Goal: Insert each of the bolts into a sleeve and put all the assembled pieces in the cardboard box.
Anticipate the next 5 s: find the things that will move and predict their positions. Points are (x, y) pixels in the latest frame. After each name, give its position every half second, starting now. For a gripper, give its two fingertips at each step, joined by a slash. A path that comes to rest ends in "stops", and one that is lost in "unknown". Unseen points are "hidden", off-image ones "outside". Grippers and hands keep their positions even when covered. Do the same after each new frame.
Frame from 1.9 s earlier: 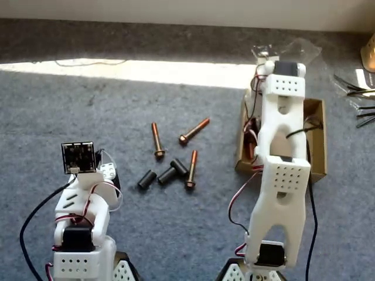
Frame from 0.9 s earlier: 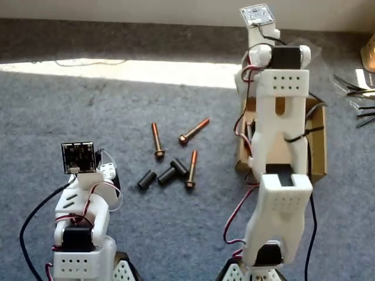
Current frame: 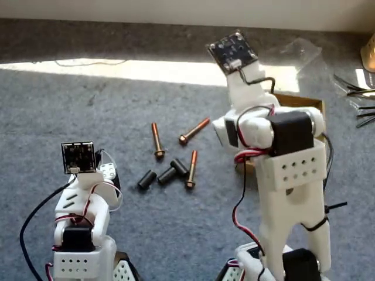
black cylindrical sleeve: (179, 167) (179, 167) (179, 167) (179, 167) (179, 167) (179, 167) (180, 168) (182, 169) (192, 158) (204, 146) hidden
copper-coloured bolt: (192, 170) (192, 170) (192, 170) (192, 170) (192, 170) (192, 170) (193, 170) (195, 170) (198, 170) stops
right gripper: (237, 119)/(254, 114) (229, 131)/(246, 125) (205, 149)/(220, 141) (194, 156)/(207, 148) (183, 164)/(195, 154) (177, 170)/(188, 160) (176, 173)/(187, 163) (178, 173)/(187, 164) (187, 161)/(197, 154) (202, 151)/(212, 145) (214, 158)/(224, 153)

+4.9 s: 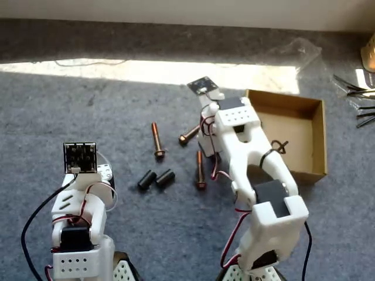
black cylindrical sleeve: hidden (223, 159) (223, 159) (223, 159) (223, 159) (223, 159) (223, 159) (223, 158) hidden hidden (217, 150)
right gripper: (213, 158)/(223, 153) (217, 160)/(228, 155) (218, 160)/(229, 156) (218, 161)/(234, 154) (217, 161)/(236, 154) (217, 161)/(236, 155) (217, 162)/(231, 157) (217, 160)/(229, 156) (215, 151)/(227, 146) (213, 148)/(225, 143) (210, 152)/(223, 147)

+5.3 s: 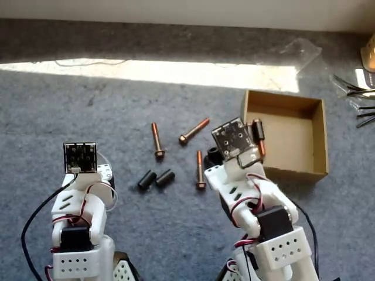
black cylindrical sleeve: (214, 155) (215, 155) (216, 150) (215, 143) (210, 144) (206, 145) stops
left gripper: (91, 152)/(95, 152) (91, 152)/(95, 152) (91, 152)/(95, 152) (91, 152)/(95, 152) (100, 147)/(104, 146) (110, 132)/(114, 132) (118, 122)/(127, 123) (117, 108)/(127, 109) (127, 102)/(137, 104) (133, 112)/(143, 114) (143, 125)/(153, 129)
right gripper: (208, 155)/(221, 150) (208, 155)/(221, 150) (208, 148)/(222, 144) (207, 139)/(222, 135) (201, 139)/(216, 135) (197, 140)/(212, 137) stops

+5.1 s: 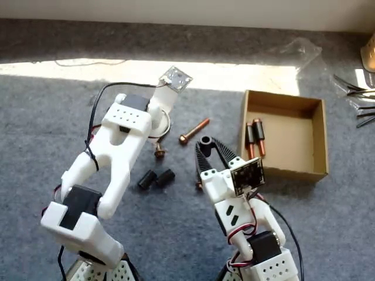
copper-coloured bolt: (157, 141) (157, 141) (157, 141) (157, 141) (157, 141) (154, 140) (154, 140) (155, 140) (152, 140) (147, 140) (142, 139)
left gripper: (145, 128)/(155, 132) (148, 132)/(158, 136) (150, 137)/(161, 139) (151, 141)/(162, 141) (150, 147)/(162, 146) (148, 148)/(161, 147) (149, 149)/(161, 148) (151, 148)/(160, 148) (148, 147)/(155, 148) (142, 147)/(148, 148) (136, 146)/(142, 149)

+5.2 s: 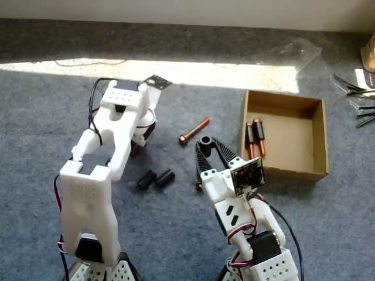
copper-coloured bolt: (140, 139) (137, 138) (134, 136) (131, 136) (131, 138) (131, 141) stops
left gripper: (133, 146)/(139, 149) (129, 141)/(133, 145) (125, 136)/(127, 142) (122, 133)/(122, 140) (122, 135)/(122, 142) (122, 137)/(122, 144) (123, 137)/(123, 146) (125, 137)/(125, 147) (126, 137)/(126, 148) (123, 127)/(125, 138) (119, 115)/(124, 125)

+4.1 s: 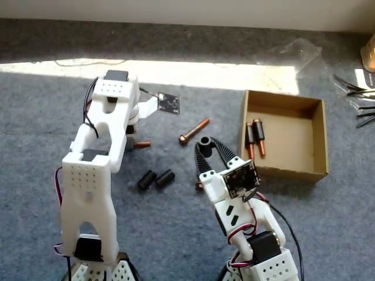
left gripper: (127, 137)/(127, 149) (122, 125)/(125, 135) (118, 112)/(123, 122) (114, 101)/(122, 110) (113, 100)/(122, 107) (117, 117)/(129, 120) (126, 130)/(138, 130) (127, 136)/(139, 131) (110, 138)/(122, 129) (110, 150)/(120, 140) (110, 151)/(121, 140)

